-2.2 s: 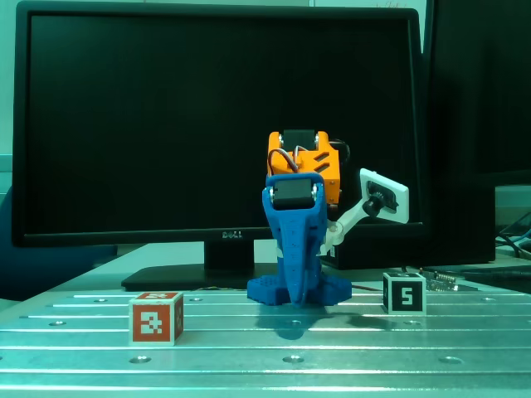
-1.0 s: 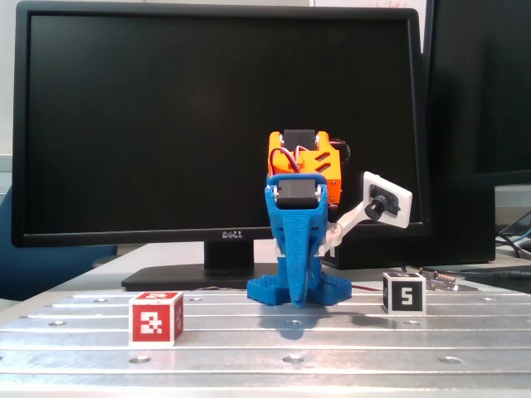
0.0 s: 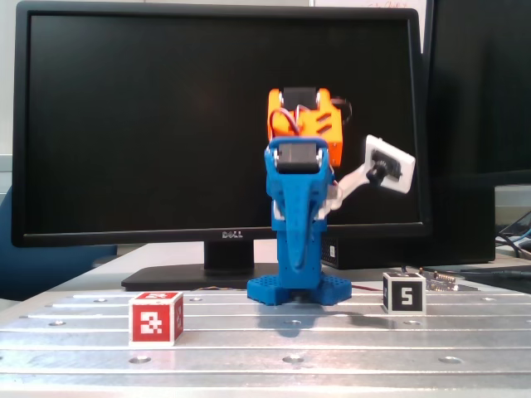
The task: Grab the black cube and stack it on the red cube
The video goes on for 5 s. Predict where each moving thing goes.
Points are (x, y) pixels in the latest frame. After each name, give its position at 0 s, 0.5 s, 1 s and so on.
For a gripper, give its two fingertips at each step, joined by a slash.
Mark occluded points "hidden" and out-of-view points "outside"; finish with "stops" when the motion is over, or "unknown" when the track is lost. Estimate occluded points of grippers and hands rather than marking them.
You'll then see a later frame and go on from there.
blue gripper: (297, 269)/(297, 266) (340, 238)/(339, 236) (380, 238)/(379, 237) (402, 248)/(400, 247) (408, 249)/(406, 247) (406, 258)/(403, 256) (403, 264)/(399, 261) (410, 268)/(399, 262) (412, 269)/(398, 262) (410, 272)/(394, 263) (409, 275)/(393, 265)

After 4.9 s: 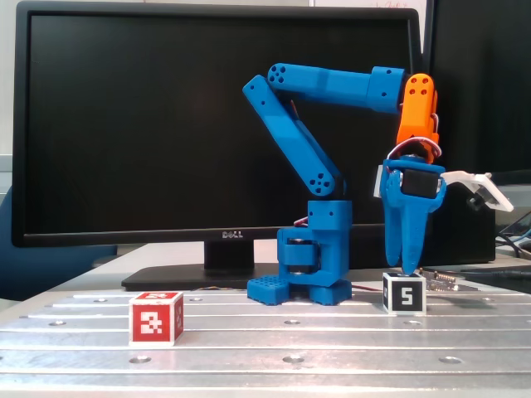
black cube: (404, 294) (404, 294) (404, 294) (404, 294) (404, 294) (404, 294) (404, 294) (404, 293) (410, 277) (393, 258) (360, 244)
blue gripper: (408, 274)/(392, 265) (413, 275)/(399, 266) (414, 275)/(400, 266) (417, 276)/(401, 268) (416, 280)/(399, 271) (416, 299)/(397, 289) (413, 305)/(396, 294) (410, 304)/(396, 294) (415, 288)/(401, 279) (397, 269)/(387, 262) (362, 256)/(356, 250)

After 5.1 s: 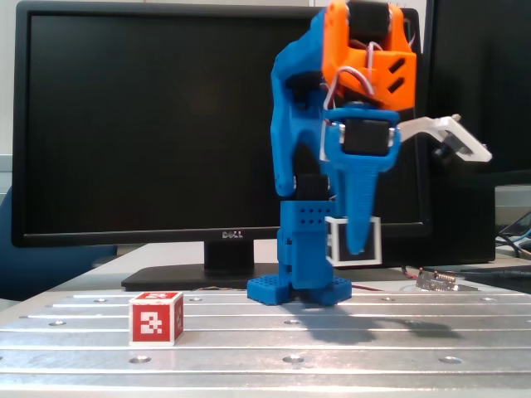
black cube: (353, 241) (279, 244) (199, 242) (152, 247) (149, 260) (154, 267) (156, 271) stops
blue gripper: (355, 253)/(350, 248) (278, 257)/(280, 251) (195, 256)/(206, 250) (143, 259)/(162, 253) (139, 273)/(160, 266) (144, 281)/(164, 273) (146, 284)/(166, 276) stops

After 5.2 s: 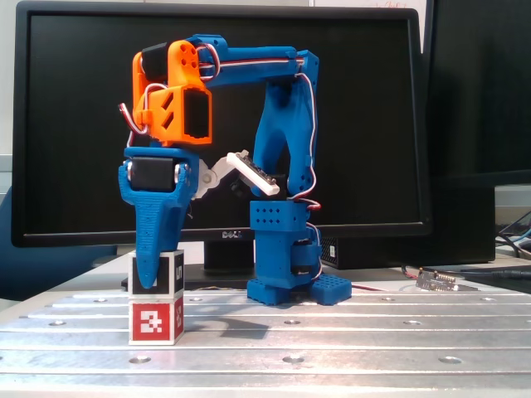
blue gripper: (147, 288)/(166, 279) (147, 288)/(166, 279) (141, 288)/(166, 280) (144, 258)/(171, 253) (151, 228)/(174, 225) (196, 223)/(209, 219) (271, 236)/(275, 232) (320, 253)/(319, 250) (300, 265)/(300, 262) (299, 289)/(299, 286) (301, 299)/(301, 296)

